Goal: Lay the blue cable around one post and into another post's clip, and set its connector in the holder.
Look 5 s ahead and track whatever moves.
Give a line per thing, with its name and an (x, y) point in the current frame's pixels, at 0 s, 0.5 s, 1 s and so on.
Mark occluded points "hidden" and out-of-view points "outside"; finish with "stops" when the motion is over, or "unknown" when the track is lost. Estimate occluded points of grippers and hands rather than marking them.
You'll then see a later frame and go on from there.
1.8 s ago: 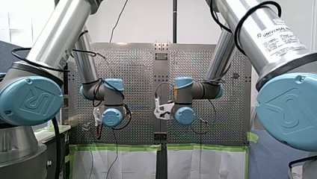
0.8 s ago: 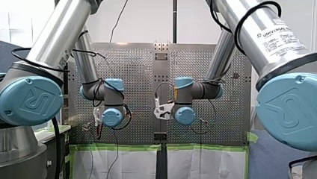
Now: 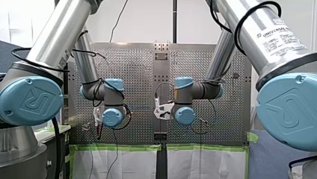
blue cable: (126, 122) (125, 125) (125, 125) (125, 125) (124, 124) (121, 120) (116, 114) (112, 107) (110, 100) (107, 93) (101, 84)
robot's left gripper: (125, 109) (123, 114) (123, 115) (123, 115) (120, 117) (119, 110) (114, 104) (111, 96) (106, 81) (102, 69) (95, 52)
robot's right gripper: (172, 106) (172, 109) (172, 109) (172, 109) (168, 110) (164, 98) (161, 88) (161, 79) (160, 66) (156, 57) (147, 49)

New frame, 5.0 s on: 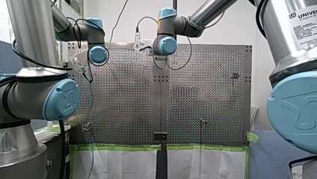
blue cable: (101, 84) (97, 82) (94, 80) (92, 80) (91, 81) (92, 83) (93, 85) (94, 87) (95, 89) (97, 90) (99, 91)
robot's left gripper: (95, 52) (89, 40) (86, 39) (91, 42) (83, 42) (85, 48) (85, 50) (89, 59) (91, 62) (91, 65) (95, 68)
robot's right gripper: (147, 49) (145, 44) (143, 46) (141, 54) (140, 49) (139, 47) (140, 46) (139, 54) (141, 61) (143, 71) (147, 79)

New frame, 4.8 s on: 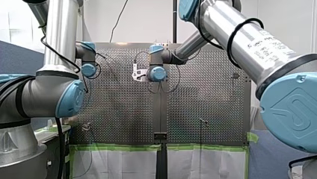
blue cable: (98, 91) (100, 91) (103, 93) (106, 94) (109, 94) (112, 95) (116, 96) (120, 98) (123, 100) (126, 100) (128, 99)
robot's left gripper: (93, 67) (95, 68) (96, 69) (98, 78) (99, 81) stops
robot's right gripper: (146, 77) (148, 80) (154, 87) (164, 94) (175, 100) (187, 106) (202, 117) (217, 137) (227, 147) (237, 154) (236, 141)

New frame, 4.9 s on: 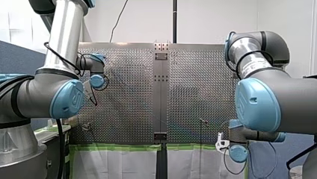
robot's left gripper: (101, 80) (101, 81) (103, 81) (103, 81) (108, 85) (109, 87) (102, 87) (100, 72) (93, 51) (93, 29) (92, 29)
robot's right gripper: (237, 146) (234, 127) (233, 120) (233, 121) stops

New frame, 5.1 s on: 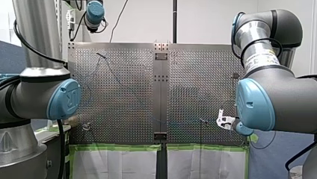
robot's left gripper: (93, 28) (96, 37) (95, 43) (93, 46) (92, 47) (91, 47) (91, 46) (91, 46) (98, 44) (110, 61) (120, 71)

